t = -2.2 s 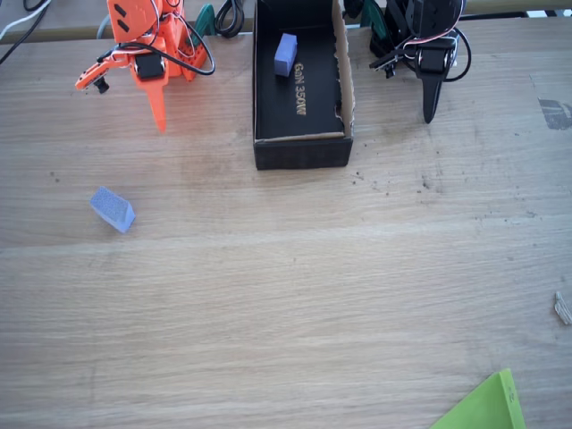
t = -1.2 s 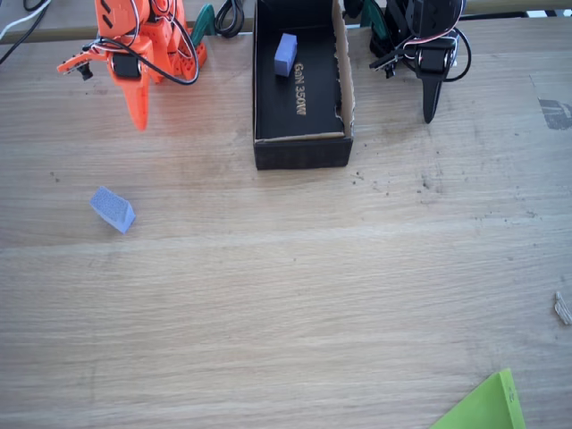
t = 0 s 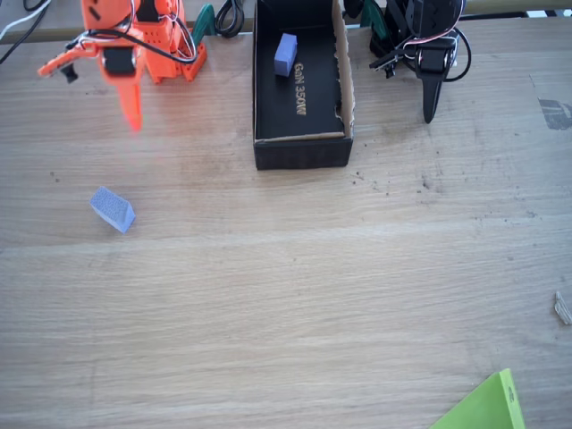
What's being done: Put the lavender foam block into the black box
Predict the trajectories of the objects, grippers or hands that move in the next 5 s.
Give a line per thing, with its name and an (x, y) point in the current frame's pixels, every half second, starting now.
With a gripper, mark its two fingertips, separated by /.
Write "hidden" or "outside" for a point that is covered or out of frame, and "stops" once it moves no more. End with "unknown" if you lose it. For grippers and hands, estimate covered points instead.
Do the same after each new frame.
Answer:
left gripper: (136, 131)/(138, 125) (134, 145)/(137, 139) (130, 159)/(135, 147) (125, 172)/(132, 154) (124, 180)/(131, 158) (128, 175)/(131, 153) (119, 191)/(131, 170) (121, 196)/(138, 174) (131, 189)/(146, 162) (134, 192)/(151, 164) (100, 200)/(128, 170)

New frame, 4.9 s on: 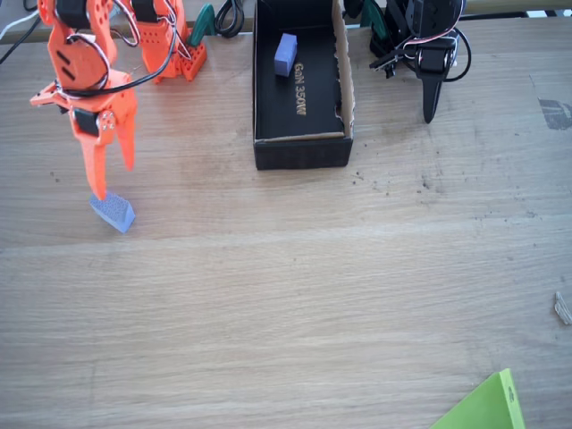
lavender foam block: (113, 210) (113, 210) (113, 210) (113, 210) (113, 210) (113, 210) (113, 210) (113, 210) (113, 210) (113, 210) (122, 198)
left gripper: (102, 199)/(130, 170) (86, 201)/(121, 171) (91, 194)/(125, 160) (94, 196)/(127, 161) (97, 198)/(129, 162) (97, 200)/(128, 164) (91, 202)/(123, 167) (92, 212)/(123, 175) (93, 223)/(124, 184) (95, 234)/(124, 193) (117, 213)/(128, 190)

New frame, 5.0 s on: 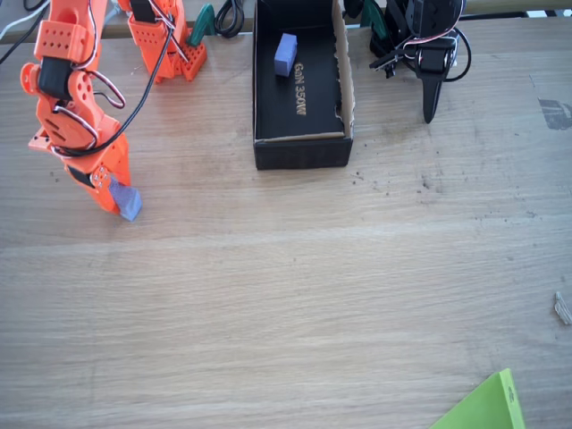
lavender foam block: (122, 198) (115, 175) (124, 99) (183, 67) (242, 35) (283, 46) (302, 68) (311, 81) stops
left gripper: (117, 213)/(128, 190) (109, 190)/(121, 167) (124, 113)/(132, 93) (179, 71)/(194, 65) (234, 30)/(255, 38) (273, 42)/(298, 37) (282, 49)/(306, 40) (257, 61)/(270, 57) (201, 85)/(209, 81) (145, 109)/(148, 104) (144, 126)/(145, 121)

